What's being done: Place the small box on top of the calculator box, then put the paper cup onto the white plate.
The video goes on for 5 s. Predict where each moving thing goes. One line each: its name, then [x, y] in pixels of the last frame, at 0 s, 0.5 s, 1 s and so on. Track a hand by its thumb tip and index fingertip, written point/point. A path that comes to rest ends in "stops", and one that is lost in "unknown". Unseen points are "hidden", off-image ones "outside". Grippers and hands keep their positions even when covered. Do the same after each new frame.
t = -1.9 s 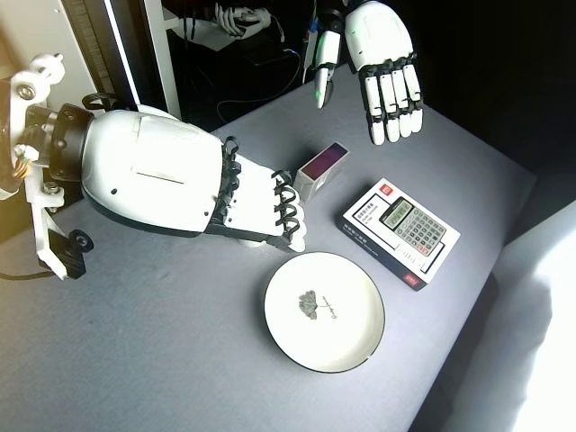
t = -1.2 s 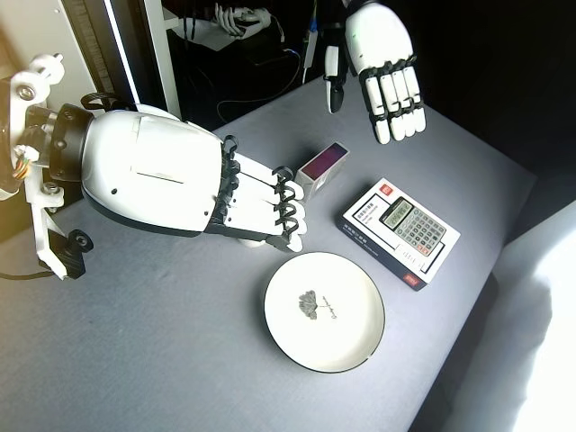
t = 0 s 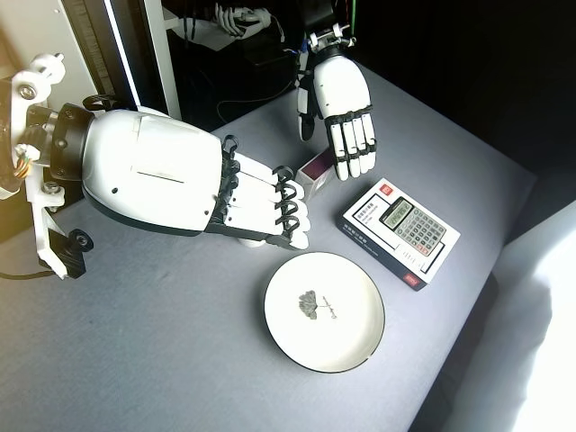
small purple and white box: [320, 172] [318, 170] [309, 162] [311, 162] [330, 169] [350, 180] [369, 194] [380, 202] [389, 207] [392, 212] [392, 212]
left robot hand: [202, 141] [202, 143] [203, 145] [203, 147] [203, 148] [204, 150] [204, 151] [204, 151] [204, 151] [205, 151] [212, 149]
right robot hand: [305, 139]/[343, 178] [316, 147]/[335, 184] [314, 151]/[326, 177] [316, 150]/[327, 176] [337, 155]/[349, 182] [359, 165]/[374, 193] [378, 177]/[394, 208] [390, 185]/[407, 216] [395, 189]/[415, 222] [383, 196]/[422, 240] [361, 182]/[430, 226]

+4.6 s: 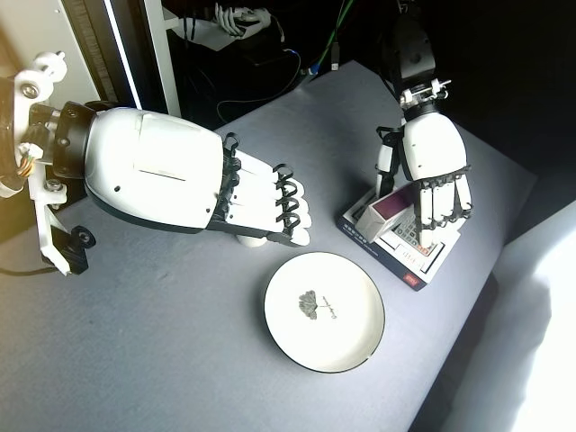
left robot hand: [205, 150] [214, 149] [230, 159] [235, 167] [230, 173] [227, 175] [225, 178] [222, 178] stops
right robot hand: [381, 198]/[425, 245] [356, 178]/[432, 222] [323, 136]/[396, 184] [292, 104]/[340, 156] [275, 87]/[306, 137] [276, 88]/[305, 138] [276, 91]/[305, 140] [277, 93]/[305, 141] stops

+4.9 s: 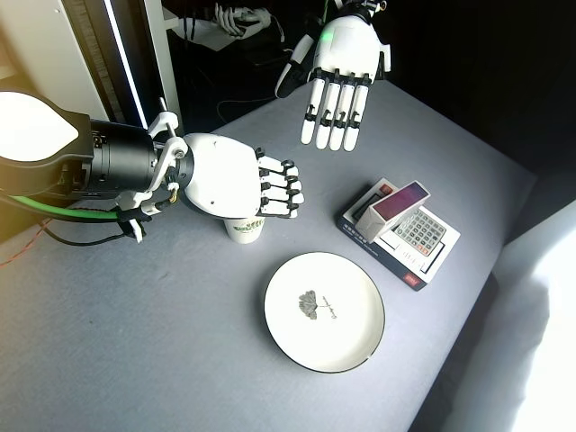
white paper cup with lid: [247, 203] [247, 202] [242, 200] [252, 195] [294, 222] [339, 268] hidden hidden hidden [353, 275] [353, 275]
left robot hand: [218, 178] [218, 178] [217, 178] [228, 170] [271, 195] [318, 240] [329, 253] [329, 254] [328, 252] [330, 241] [328, 229]
right robot hand: [279, 95]/[306, 142] [281, 96]/[308, 143] [284, 98]/[311, 144] [284, 98]/[313, 145] [287, 99]/[315, 145] stops

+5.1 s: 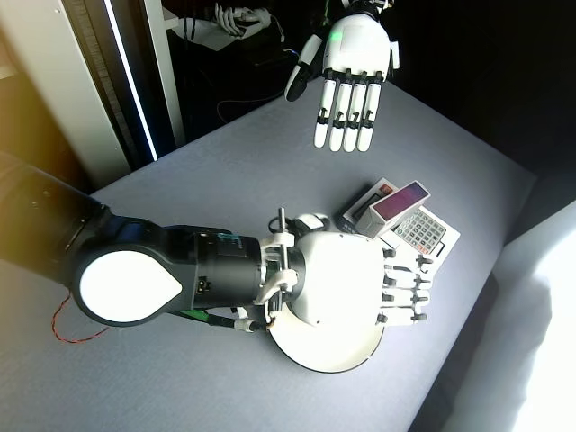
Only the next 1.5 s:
left robot hand: [327, 227] [287, 204] [246, 182] [214, 164]

